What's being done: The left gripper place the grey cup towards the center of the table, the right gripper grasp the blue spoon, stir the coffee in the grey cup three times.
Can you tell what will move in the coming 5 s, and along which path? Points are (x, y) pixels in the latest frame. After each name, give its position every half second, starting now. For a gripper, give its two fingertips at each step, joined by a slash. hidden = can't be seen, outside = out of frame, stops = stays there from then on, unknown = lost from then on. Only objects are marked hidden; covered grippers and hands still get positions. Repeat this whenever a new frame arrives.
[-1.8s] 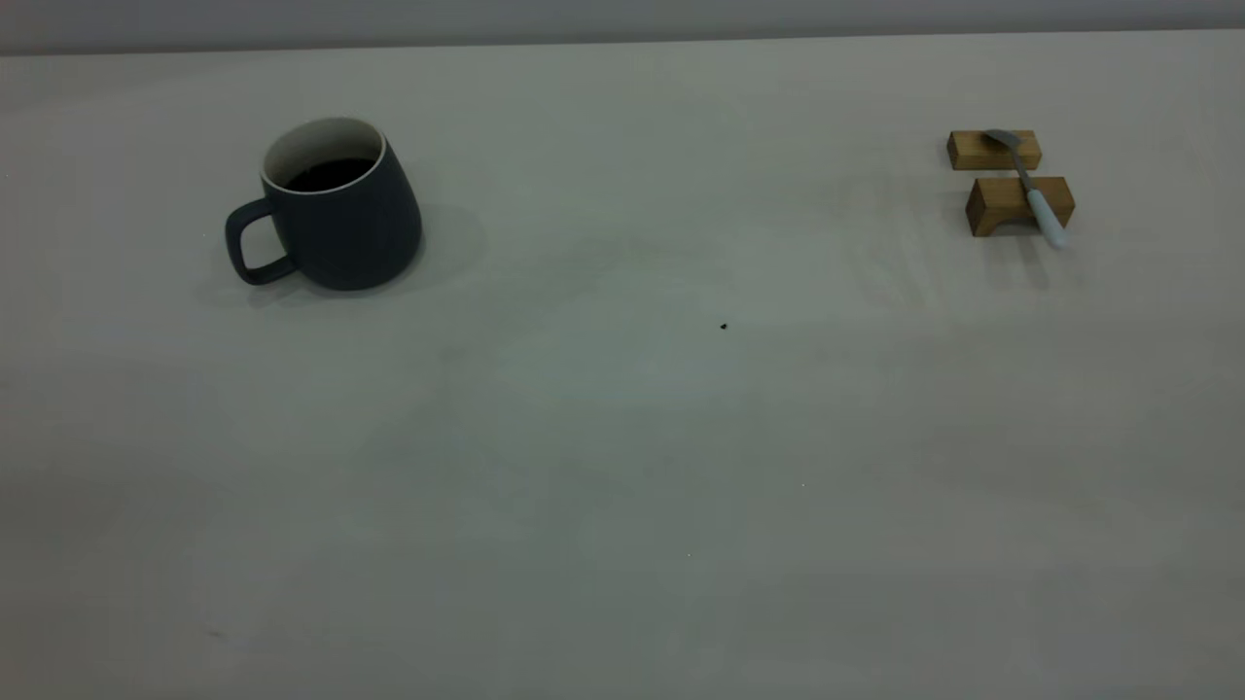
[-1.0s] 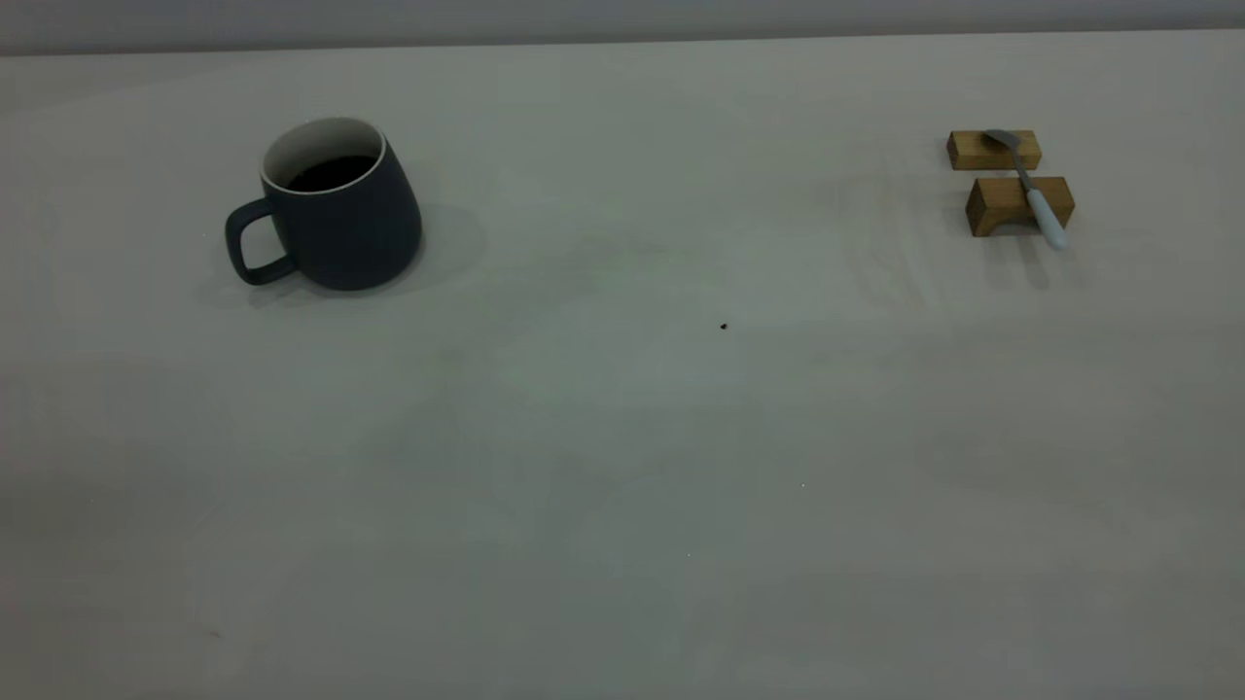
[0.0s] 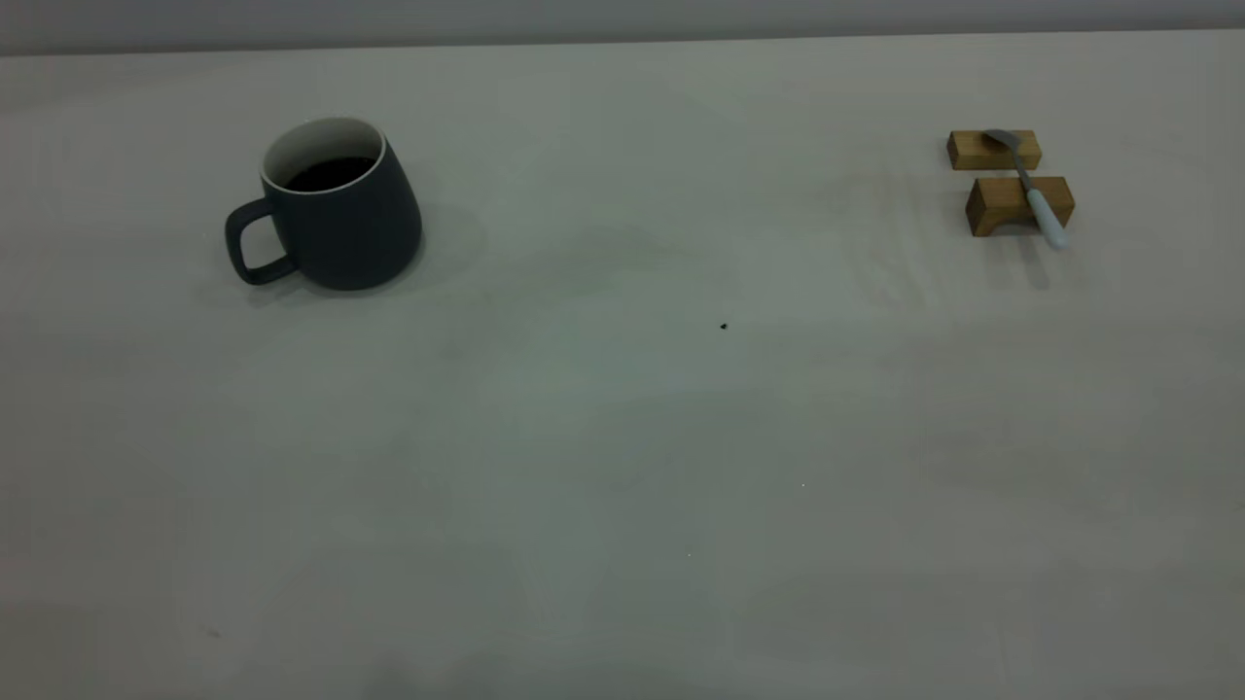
grey cup: (333, 204) (333, 204) (333, 204) (333, 204) (333, 204) (344, 204) (437, 222) (542, 232) (607, 221) (671, 209) (679, 208)
robot's left gripper: outside outside (111, 117)/(186, 166) (204, 176)/(256, 224) (239, 207)/(280, 248) (255, 222)/(271, 237) (353, 233)/(367, 251) (497, 226)/(508, 246) (604, 214)/(615, 234) (584, 220)/(610, 265) (458, 19)/(508, 91)

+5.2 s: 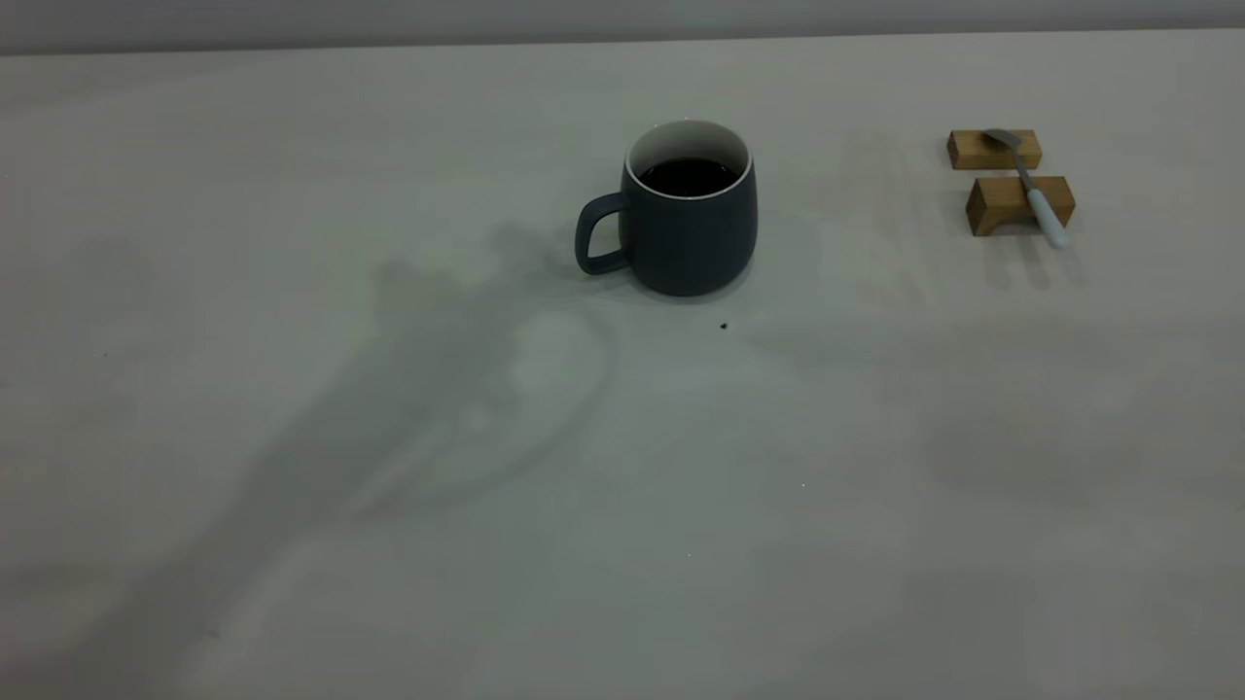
robot's right gripper: outside outside outside outside outside outside outside outside outside outside (1083, 257)/(1176, 252)

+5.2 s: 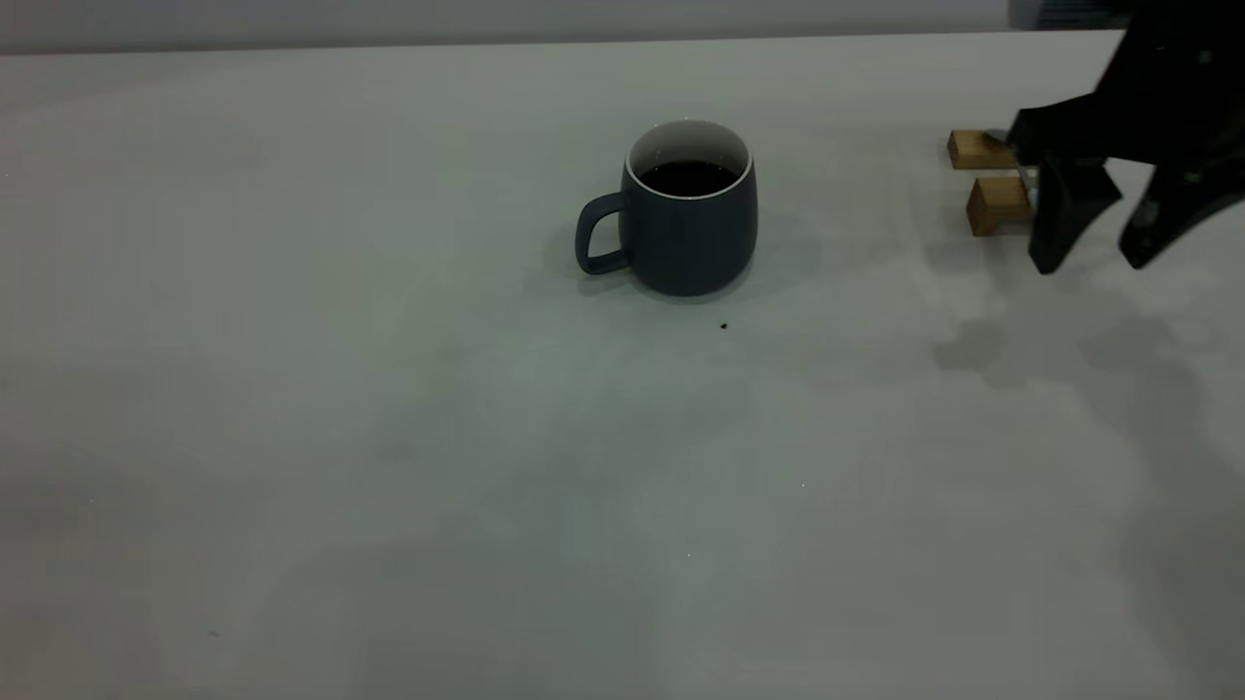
blue-handled spoon: (1031, 189) (1031, 189) (1032, 188) (1034, 182) (967, 52) hidden hidden (675, 26) (645, 75) (649, 108) (678, 120)
robot's right gripper: (1040, 266)/(1126, 259) (1007, 259)/(1079, 243) (1017, 255)/(1088, 235) (1039, 242)/(1065, 235) (985, 121)/(1004, 120) outside outside outside outside/(599, 1) (611, 68)/(613, 82) (651, 68)/(654, 83)

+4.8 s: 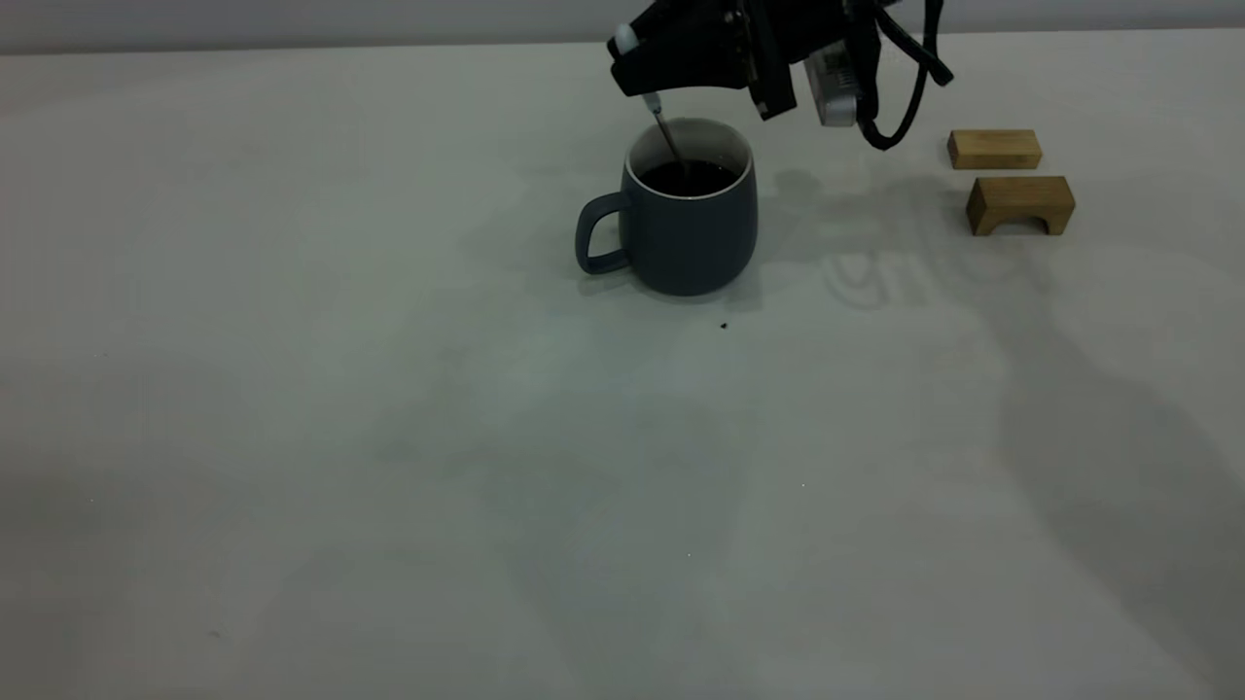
blue-handled spoon: (659, 117) (696, 122) (674, 120) (670, 132) (676, 150) (672, 153) (675, 152) (684, 151) (691, 164) (683, 188) (679, 196)
robot's right gripper: (629, 65)/(631, 80) (669, 77)/(670, 88) (633, 59)/(635, 72) (667, 99)/(670, 112) (623, 92)/(626, 107) (678, 114)/(682, 127) (625, 89)/(629, 105) (665, 104)/(670, 121) (670, 117)/(679, 141) (672, 115)/(705, 182) outside

